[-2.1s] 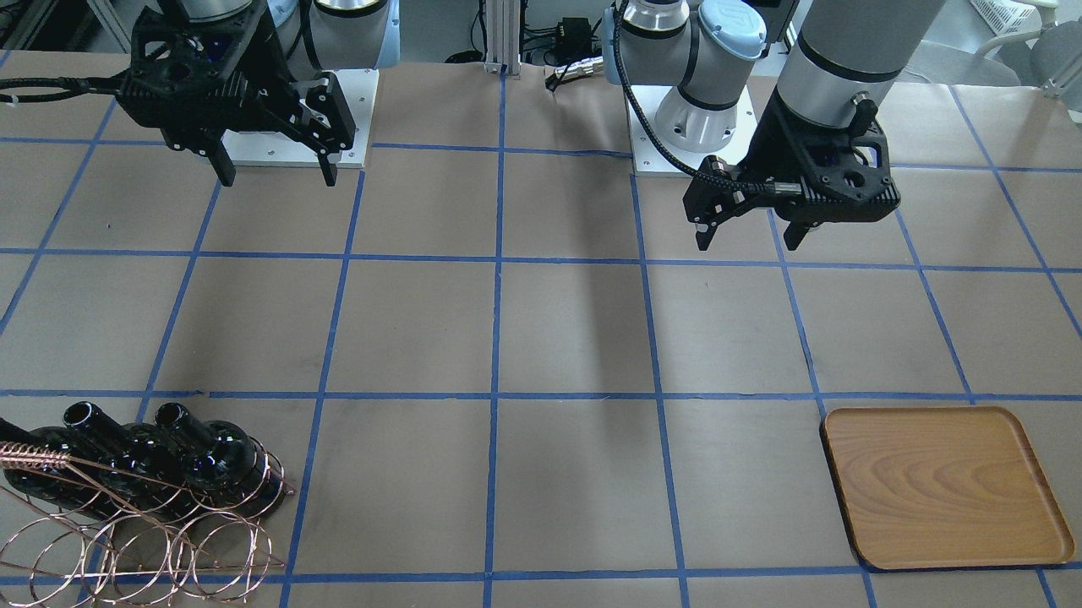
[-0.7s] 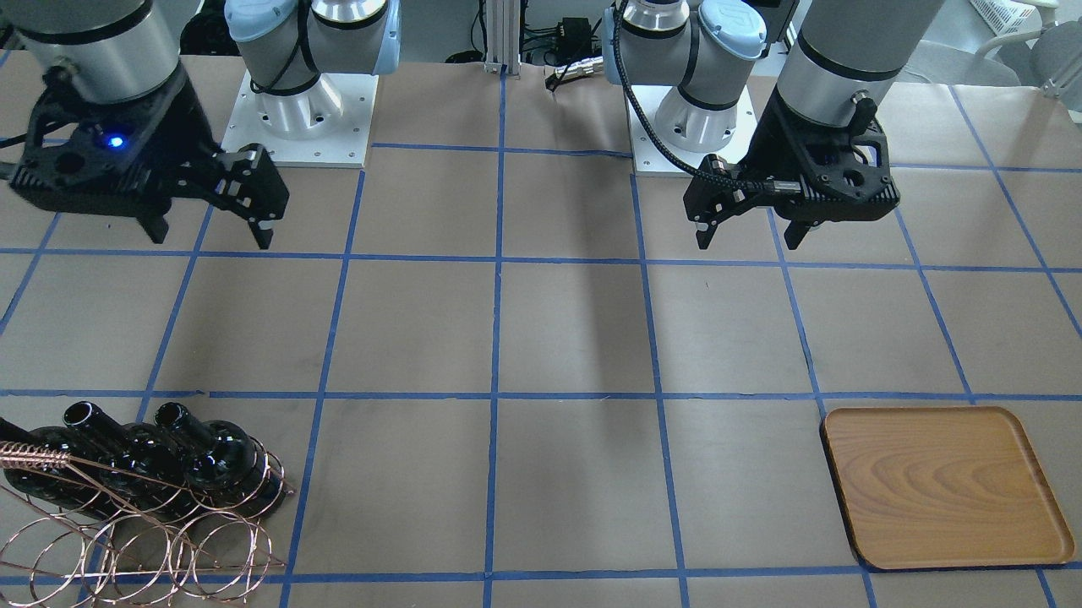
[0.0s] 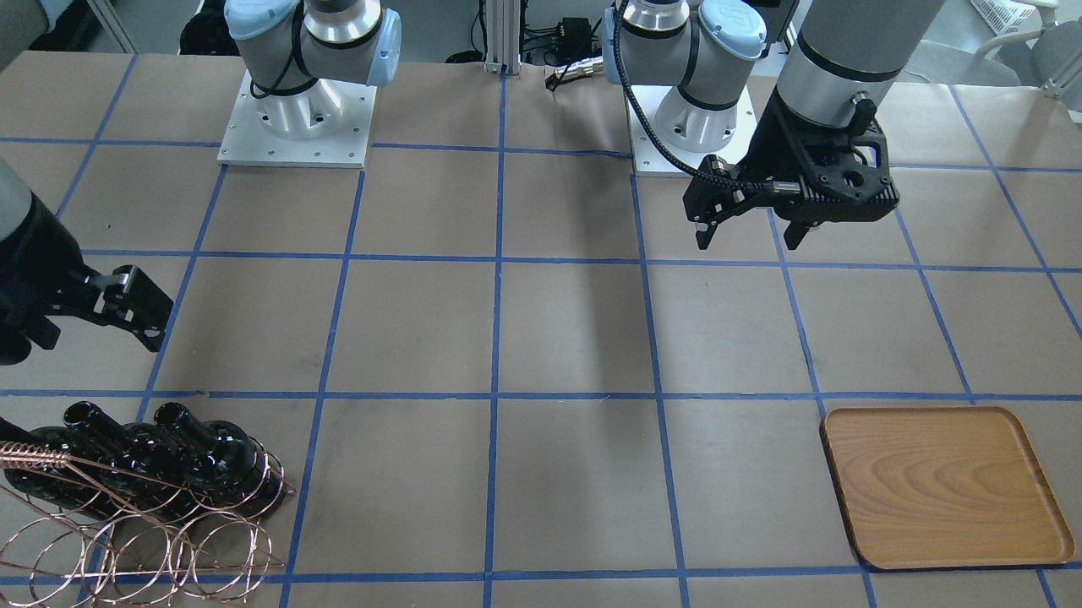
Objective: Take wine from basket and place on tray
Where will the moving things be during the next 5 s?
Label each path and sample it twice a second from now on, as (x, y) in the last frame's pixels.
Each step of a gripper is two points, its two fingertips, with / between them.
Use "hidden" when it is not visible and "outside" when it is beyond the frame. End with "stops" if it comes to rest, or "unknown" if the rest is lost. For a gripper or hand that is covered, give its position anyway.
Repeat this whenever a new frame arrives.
dark wine bottle: (139, 458) (139, 458) (139, 458) (140, 434) (141, 386) (143, 338) (247, 323) (391, 321) (455, 316) (514, 311) (514, 311)
robot's left gripper: (785, 245)/(704, 245) (784, 245)/(704, 245) (785, 245)/(704, 246) (786, 246)/(705, 246) (788, 245)/(707, 246) (795, 244)/(714, 246) (809, 245)/(727, 247) (829, 247)/(748, 251) (876, 252)/(794, 252) (894, 250)/(812, 252) (898, 251)/(816, 253)
robot's right gripper: (145, 359)/(45, 356) (142, 408)/(45, 408) (137, 418)/(65, 419) (103, 419)/(70, 418) (56, 391)/(18, 390) (51, 283)/(12, 281) (210, 242)/(178, 237) (389, 265)/(361, 257) (517, 271)/(492, 262) (524, 259)/(499, 251) (523, 256)/(499, 248)

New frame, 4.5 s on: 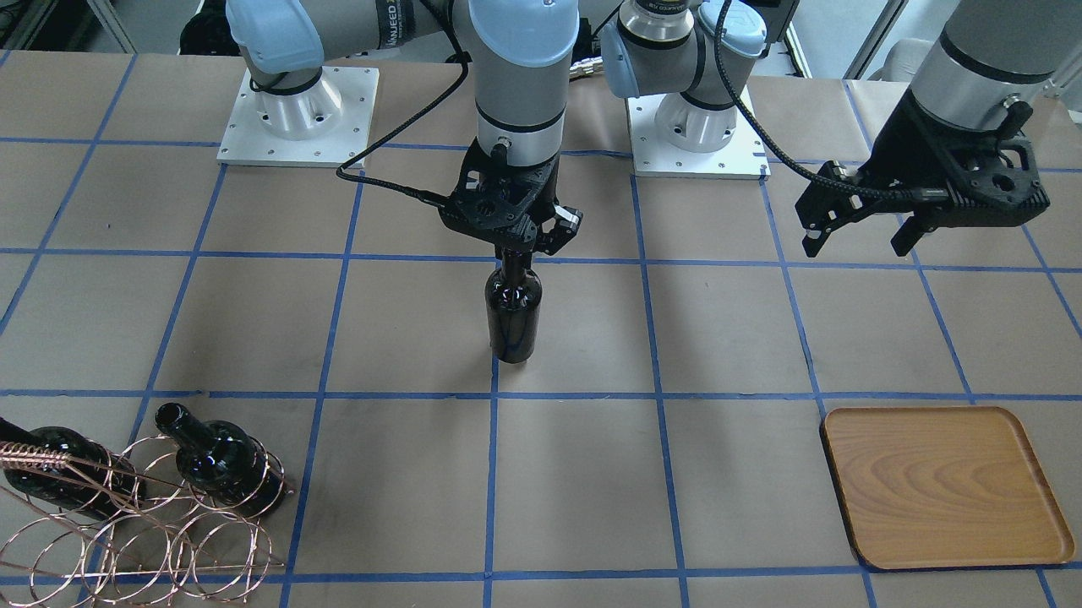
robot's left gripper: (893, 251)/(811, 252) (898, 251)/(816, 253) (897, 251)/(815, 254) (896, 252)/(814, 254) (882, 258)/(801, 258) (793, 255)/(709, 250) (667, 239)/(585, 228) (584, 243)/(506, 229) (548, 257)/(479, 243) (540, 259)/(486, 247) (534, 267)/(493, 258)
robot's right gripper: (524, 260)/(499, 252) (523, 256)/(499, 248) (525, 257)/(499, 248) (547, 258)/(477, 236) (449, 262)/(366, 247) (289, 237)/(194, 228) (278, 224)/(181, 215) stops

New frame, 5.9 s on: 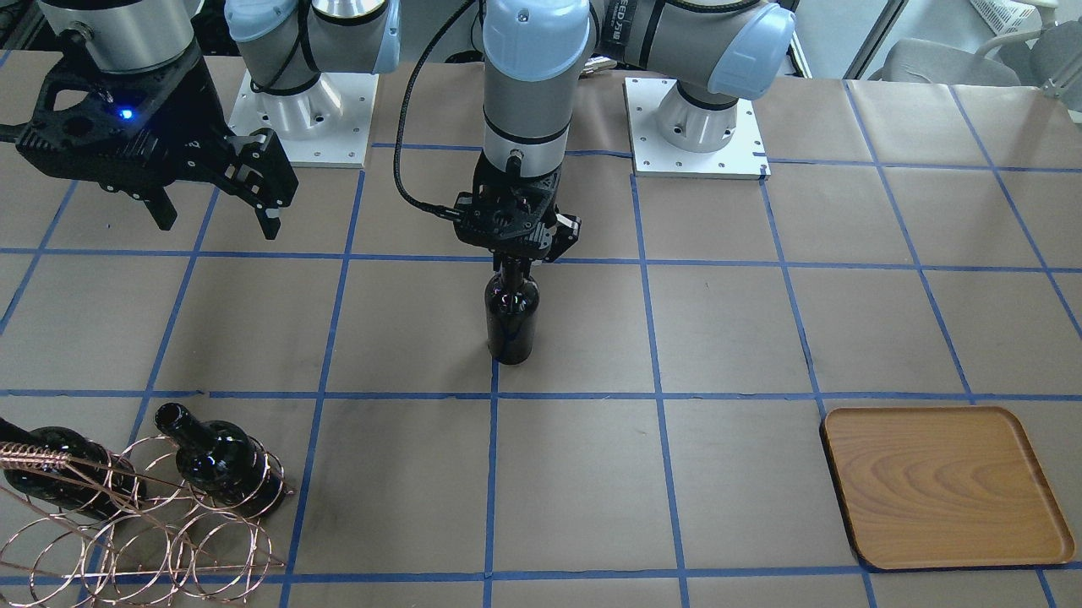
dark wine bottle: (514, 311) (633, 341) (752, 371) (889, 403) (963, 437) (982, 456) (985, 461) stops
robot's left gripper: (525, 274)/(500, 268) (583, 291)/(556, 286) (775, 326)/(744, 321) (980, 359)/(948, 354) (1062, 415)/(1030, 410) outside/(1054, 428) (1078, 439)/(1048, 433) outside/(1036, 422) outside/(1022, 347) (980, 268)/(892, 262) (835, 234)/(745, 227)

